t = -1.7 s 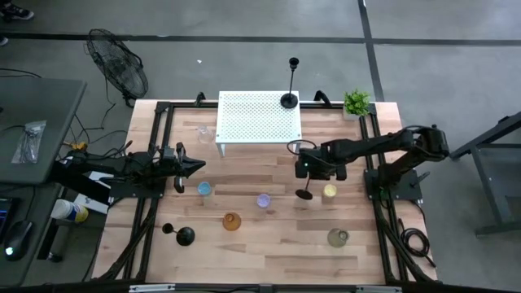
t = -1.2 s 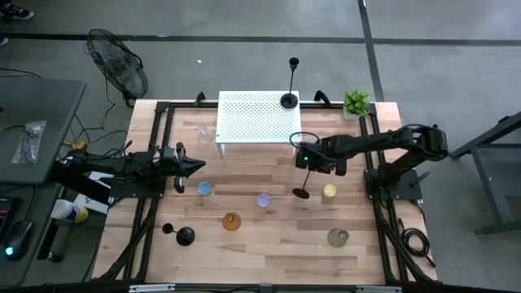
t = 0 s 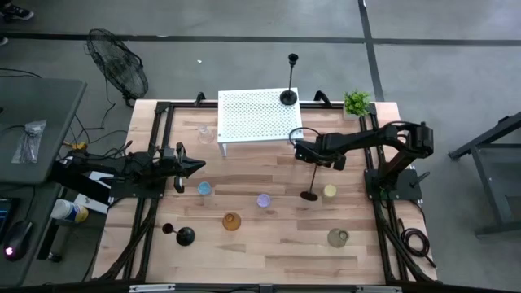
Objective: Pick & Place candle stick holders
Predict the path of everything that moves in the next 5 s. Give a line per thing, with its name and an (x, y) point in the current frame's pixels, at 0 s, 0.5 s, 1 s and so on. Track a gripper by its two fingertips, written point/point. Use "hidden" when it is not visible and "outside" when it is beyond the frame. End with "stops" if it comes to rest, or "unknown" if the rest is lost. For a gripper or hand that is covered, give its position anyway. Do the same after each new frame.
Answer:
medium black candlestick holder: (313, 180) (313, 178) (312, 178) (312, 182) (311, 183) (309, 185) (301, 184) (293, 179) (286, 168) (287, 146) (288, 125)
robot's right gripper: (315, 157)/(321, 159) (317, 157)/(320, 158) (317, 160)/(318, 161) (316, 161)/(318, 161) (314, 159)/(316, 159) (309, 164)/(311, 163) (303, 168)/(305, 167) (293, 169)/(294, 168) (284, 154)/(285, 152) (283, 125)/(284, 123) (287, 100)/(288, 99)

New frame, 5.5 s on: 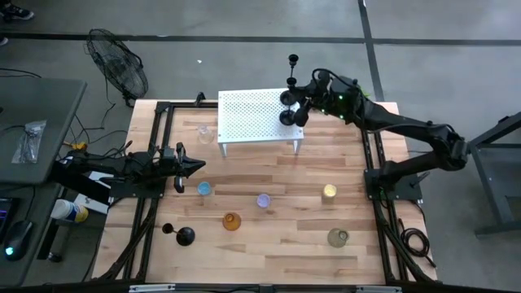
robot's right gripper: (288, 91)/(289, 89) (287, 92)/(288, 90) (288, 94)/(289, 92) (289, 93)/(292, 88) (291, 96)/(296, 89) (297, 101)/(302, 93) (294, 131)/(297, 122) (301, 157)/(303, 148) (315, 172)/(317, 164) (322, 178)/(325, 170) (321, 177)/(324, 169)

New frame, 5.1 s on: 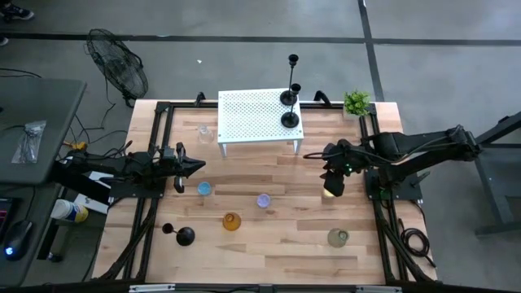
robot's left gripper: (204, 164)/(204, 164) (204, 164)/(204, 164) (204, 164)/(204, 164) (204, 169)/(204, 169) (196, 165)/(196, 168) (188, 177)/(185, 185) (175, 194)/(171, 201) (167, 204)/(163, 210) (158, 215)/(154, 221) (164, 216)/(161, 224) (163, 229)/(161, 237)
robot's right gripper: (321, 177)/(323, 169) (320, 176)/(323, 168) (321, 179)/(323, 171) (318, 180)/(318, 178) (311, 188)/(311, 186) stops

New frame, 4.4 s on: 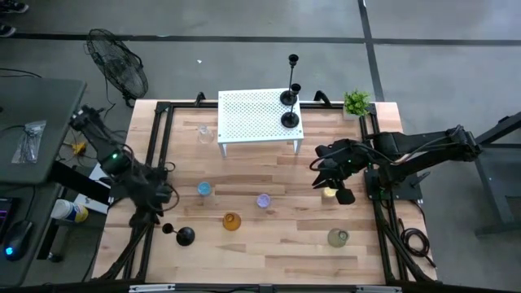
short black candlestick holder: (179, 234) (179, 234) (179, 234) (179, 234) (181, 234) (183, 234) (184, 234) (185, 233) (191, 226) (206, 210) (225, 189)
robot's left gripper: (162, 217)/(158, 224) (160, 227)/(158, 235) (173, 237)/(172, 245) (178, 233)/(178, 241) (180, 235)/(180, 237) (181, 236)/(181, 236) (181, 236)/(181, 236) (182, 235)/(182, 235) (189, 228)/(189, 228) (200, 205)/(200, 205) (220, 174)/(220, 174)
robot's right gripper: (314, 188)/(313, 186) (313, 187)/(313, 185) (313, 187)/(312, 185) (313, 185)/(312, 183) (313, 185)/(312, 183) (313, 185)/(312, 183) (312, 184)/(312, 182) (312, 184)/(312, 182) (309, 183)/(308, 181) (297, 176)/(296, 173) (272, 174)/(271, 166)

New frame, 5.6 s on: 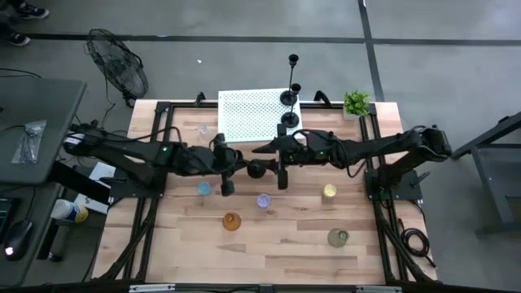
short black candlestick holder: (249, 163) (256, 161) (256, 160) (256, 160) (256, 159) (254, 158) (253, 151) (256, 135) (263, 119) (262, 122) (260, 131)
robot's left gripper: (249, 162)/(249, 162) (256, 160)/(256, 160) (256, 160)/(256, 160) (256, 160)/(256, 160) (256, 159)/(256, 159) (255, 156)/(257, 161) (242, 148)/(244, 155) (218, 132)/(222, 138) (208, 124)/(213, 130) stops
robot's right gripper: (253, 160)/(253, 152) (249, 164)/(249, 155) (246, 162)/(246, 153) (246, 158)/(246, 153) (247, 154)/(246, 152) (247, 151)/(247, 149) (248, 143)/(248, 141) (250, 126)/(250, 125) (259, 109)/(260, 107) (259, 110)/(260, 109) (256, 119)/(257, 118)

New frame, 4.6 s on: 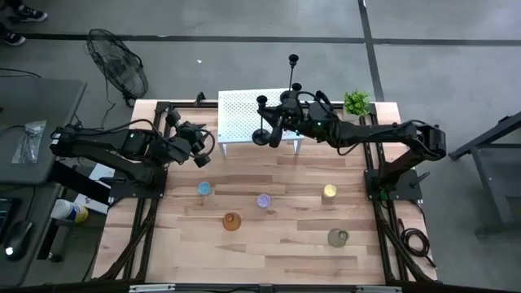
short black candlestick holder: (261, 122) (260, 133) (275, 133) (291, 128) (292, 125) (293, 123) (294, 122) (295, 119) stops
robot's right gripper: (258, 110)/(259, 108) (256, 122)/(257, 120) (273, 122)/(274, 120) (294, 116)/(296, 116) (295, 114)/(297, 114) (293, 112)/(295, 111) (293, 109)/(295, 108) (293, 104)/(295, 103) (291, 99)/(293, 98) stops

